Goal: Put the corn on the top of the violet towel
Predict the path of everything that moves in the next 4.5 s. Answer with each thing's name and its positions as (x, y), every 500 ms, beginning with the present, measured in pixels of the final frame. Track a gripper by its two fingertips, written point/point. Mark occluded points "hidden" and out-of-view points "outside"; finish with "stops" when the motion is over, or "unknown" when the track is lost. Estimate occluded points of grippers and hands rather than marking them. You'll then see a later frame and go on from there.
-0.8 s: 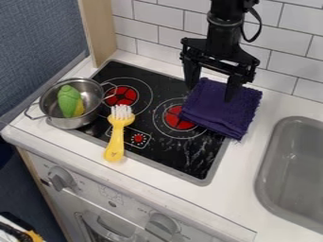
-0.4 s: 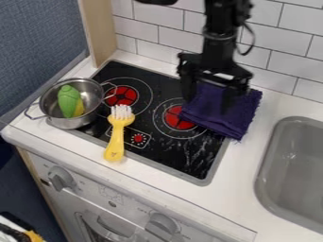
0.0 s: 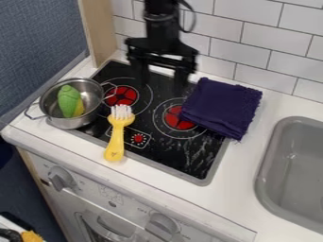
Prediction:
green and yellow toy corn: (71, 102) (71, 102) (71, 102) (71, 102) (72, 102) (73, 102) (131, 90) (194, 80) (211, 89) (226, 95)
black robot gripper: (143, 85)/(178, 93) (113, 88)/(148, 95) (83, 90)/(119, 96) (53, 93)/(89, 98) (53, 96)/(84, 101) (58, 98)/(83, 101) (117, 85)/(142, 89) (178, 73)/(204, 79) (195, 82)/(223, 90) (208, 88)/(238, 99)

